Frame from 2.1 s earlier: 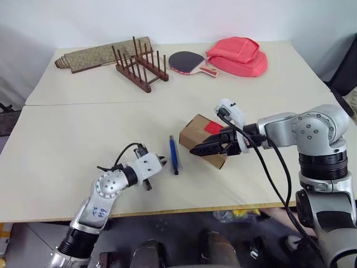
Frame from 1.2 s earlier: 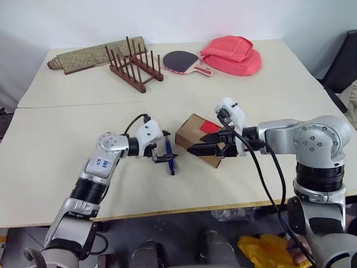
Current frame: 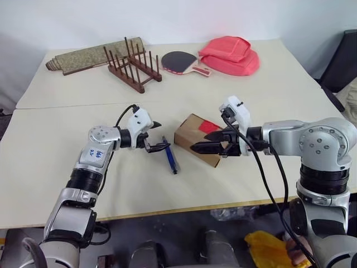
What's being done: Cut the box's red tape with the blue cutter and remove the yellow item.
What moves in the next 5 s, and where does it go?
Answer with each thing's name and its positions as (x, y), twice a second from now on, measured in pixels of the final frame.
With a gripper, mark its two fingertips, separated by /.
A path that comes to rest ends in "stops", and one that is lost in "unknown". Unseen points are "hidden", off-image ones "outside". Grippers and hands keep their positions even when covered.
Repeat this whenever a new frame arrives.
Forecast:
blue cutter: (170, 155) (168, 156) (165, 157) (168, 156) (166, 156) (157, 157) (149, 160) (142, 167) stops
left gripper: (171, 144)/(162, 125) (166, 154)/(160, 133) (161, 153)/(155, 132) (169, 144)/(163, 124) (173, 146)/(168, 126) (166, 148)/(166, 127) (154, 153)/(155, 132) (137, 165)/(137, 143) (136, 173)/(137, 150) (135, 180)/(139, 160) (135, 172)/(136, 164)

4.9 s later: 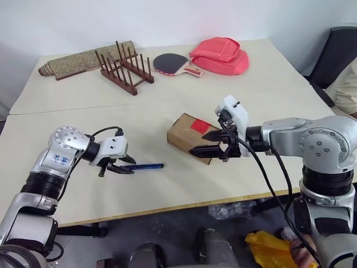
blue cutter: (141, 167) (141, 167) (141, 166) (155, 131) (164, 122) (165, 122) (165, 122) (166, 121) (176, 105) (186, 93) (201, 89)
left gripper: (134, 173)/(136, 164) (136, 170)/(137, 166) (136, 169)/(137, 165) (151, 135)/(151, 131) (163, 127)/(162, 122) (165, 127)/(164, 121) (165, 126)/(164, 121) (165, 126)/(163, 121) (146, 126)/(134, 108) (149, 162)/(136, 150) (199, 130)/(185, 113)
right gripper: (189, 151)/(201, 137) (184, 156)/(195, 137) (184, 156)/(195, 138) (177, 135)/(189, 123) (164, 125)/(164, 122) (166, 123)/(166, 121) (168, 121)/(168, 119) (170, 120)/(170, 117) (177, 106)/(177, 102) (187, 94)/(186, 90) (201, 91)/(200, 88)

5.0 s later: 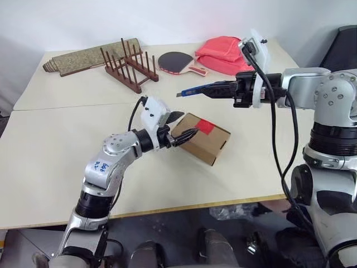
blue cutter: (201, 89) (211, 102) (211, 106) (214, 105) (218, 106) (215, 109) (219, 112) (222, 112) (224, 113) (231, 117) (243, 125)
cardboard box with red tape: (201, 139) (202, 139) (202, 139) (202, 139) (202, 139) (202, 139) (204, 139) (205, 140) (206, 140) (207, 141) (209, 142)
left gripper: (199, 130)/(185, 113) (195, 123)/(194, 121) (193, 127)/(192, 125) (193, 128)/(192, 126) (193, 128)/(192, 126) (193, 128)/(192, 126) (194, 128)/(192, 126) (195, 128)/(194, 126) (197, 128)/(196, 125) (200, 127)/(199, 125) (202, 128)/(201, 126)
right gripper: (201, 91)/(200, 88) (208, 105)/(208, 102) (206, 110)/(206, 106) (209, 109)/(209, 106) (213, 111)/(213, 107) (210, 113)/(210, 109) (213, 116)/(213, 113) (219, 117)/(218, 114) (223, 117)/(223, 114) (232, 121)/(231, 117) (246, 129)/(245, 125)

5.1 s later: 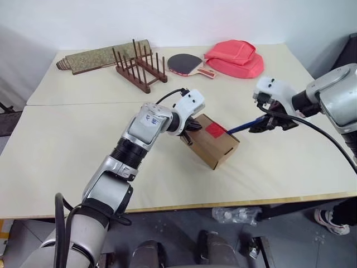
blue cutter: (245, 126) (252, 120) (258, 115) (245, 132) (245, 132) (245, 132) (245, 132) (249, 133) (243, 130) stops
cardboard box with red tape: (210, 142) (210, 142) (208, 141) (203, 140) (202, 140) (197, 145) (190, 152) (193, 152) (187, 152) (189, 152) (191, 152)
left gripper: (202, 128)/(201, 126) (202, 128)/(201, 126) (200, 128)/(199, 126) (193, 138)/(191, 136) (185, 150)/(184, 148) (180, 145)/(179, 143) (171, 155)/(170, 152) (137, 121)/(136, 119) (182, 140)/(181, 138) stops
right gripper: (249, 131)/(248, 126) (256, 125)/(255, 121) (261, 120)/(266, 116) (254, 129)/(269, 123) (224, 130)/(228, 125) (214, 142)/(215, 140) (206, 148)/(207, 145) (218, 134)/(225, 121) (203, 129)/(218, 115) (196, 127)/(209, 114) (205, 133)/(218, 118)

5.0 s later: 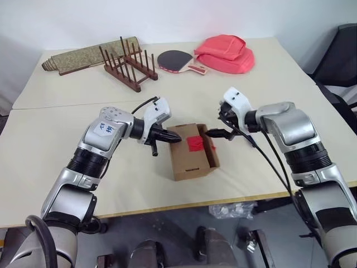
cardboard box with red tape: (191, 152) (192, 151) (191, 151) (189, 150) (189, 149) (190, 149) (193, 149) (190, 149) (190, 148) (190, 147) (194, 141)
right gripper: (205, 133)/(218, 118) (218, 144)/(228, 128) (207, 140)/(213, 132) (197, 138)/(197, 136) (200, 128)/(201, 126) (206, 111)/(208, 109) (215, 125)/(216, 123) (206, 132)/(206, 130) (201, 133)/(202, 131) (199, 133)/(200, 131) (205, 120)/(206, 118)

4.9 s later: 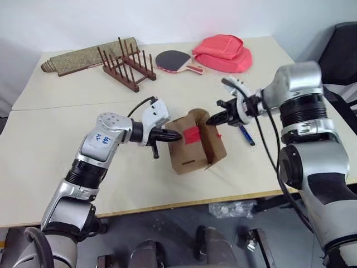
cardboard box with red tape: (194, 143) (195, 135) (192, 136) (189, 137) (187, 137) (187, 140) (185, 144) (185, 145) (188, 143) stops
yellow and white egg-shaped toy: hidden hidden hidden hidden (178, 150) (177, 150) (176, 151) (174, 149) (176, 149) (174, 148) (170, 149)
left gripper: (182, 137)/(181, 135) (179, 140)/(178, 137) (171, 120)/(170, 118) (184, 131)/(183, 129) (171, 133)/(170, 131) (164, 139)/(163, 137) (159, 147)/(158, 145) (157, 148)/(156, 143) (168, 137)/(165, 119) (180, 156)/(182, 133) (170, 157)/(175, 137)
right gripper: (206, 123)/(207, 121) (202, 107)/(203, 104) (199, 109)/(201, 107) (199, 110)/(200, 108) (201, 109)/(202, 106) (206, 115)/(207, 113) (208, 127)/(209, 124) (210, 130)/(212, 126) (226, 121)/(235, 108) (235, 123)/(249, 105) (238, 125)/(252, 106)

